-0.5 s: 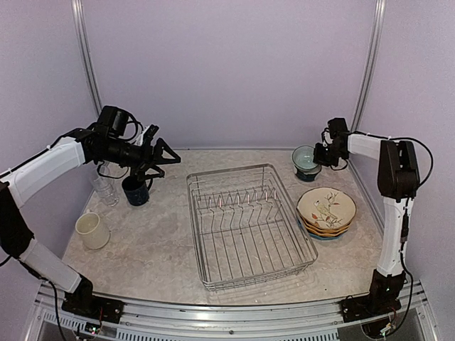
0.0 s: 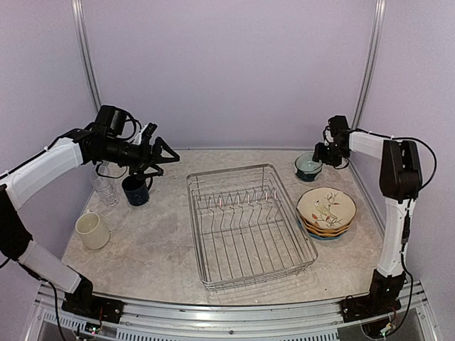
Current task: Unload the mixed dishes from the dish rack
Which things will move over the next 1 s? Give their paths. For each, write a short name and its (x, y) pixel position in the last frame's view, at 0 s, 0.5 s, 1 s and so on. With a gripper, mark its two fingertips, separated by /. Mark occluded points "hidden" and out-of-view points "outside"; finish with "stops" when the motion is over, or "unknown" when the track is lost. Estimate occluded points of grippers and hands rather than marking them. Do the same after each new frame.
robot's left gripper: (163, 172)/(179, 159) (122, 140)/(140, 130) (54, 99)/(70, 81)
robot's right gripper: (313, 159)/(325, 162) (329, 146)/(353, 149) (370, 137)/(396, 137)

